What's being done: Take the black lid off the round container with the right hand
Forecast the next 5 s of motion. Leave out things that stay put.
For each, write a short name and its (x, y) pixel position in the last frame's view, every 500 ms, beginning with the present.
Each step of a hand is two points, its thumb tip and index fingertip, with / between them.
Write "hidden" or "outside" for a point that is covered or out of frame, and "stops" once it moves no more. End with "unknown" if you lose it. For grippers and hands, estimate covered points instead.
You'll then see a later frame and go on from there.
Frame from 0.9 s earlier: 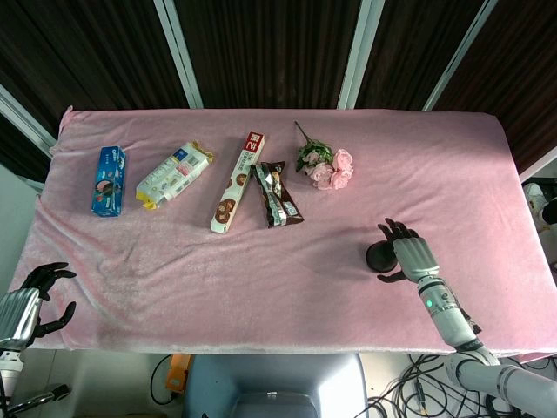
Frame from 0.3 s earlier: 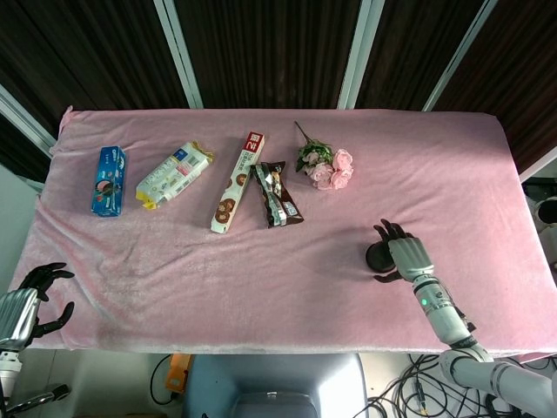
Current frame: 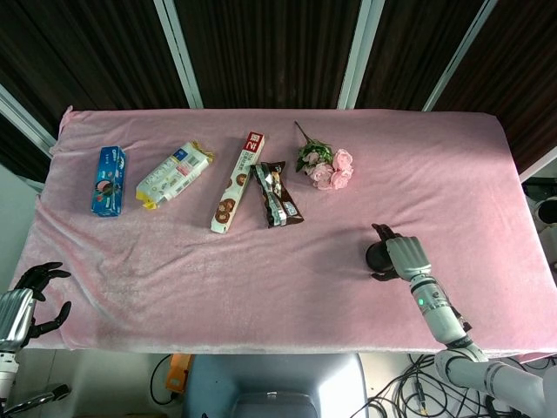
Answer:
black cup-shaped lid: (381, 257) (381, 257) (385, 250) (386, 241) (398, 242) (395, 241) (383, 249) (379, 262) (380, 257) stops
round black container with dice: (382, 255) (382, 255) (386, 248) (387, 240) (401, 241) (397, 240) (385, 247) (382, 259) stops
right hand: (371, 275)/(372, 225) (371, 273)/(376, 240) (372, 266)/(380, 233) (369, 258)/(378, 223) (382, 259)/(392, 224) (377, 258)/(387, 221) (366, 266)/(374, 230) (368, 280)/(372, 246) (377, 274)/(375, 236) (380, 273)/(378, 220) (381, 271)/(384, 236)

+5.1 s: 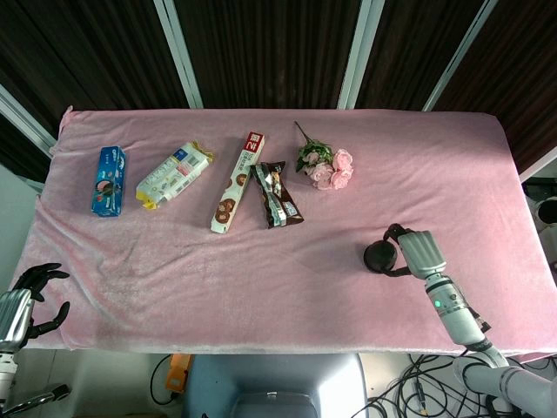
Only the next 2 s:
black cup-shaped lid: (380, 257) (386, 247) (429, 267) stops
right hand: (381, 270)/(385, 239) (387, 264)/(393, 232) (428, 280)/(436, 252) (434, 290)/(443, 233) (462, 295)/(496, 235)

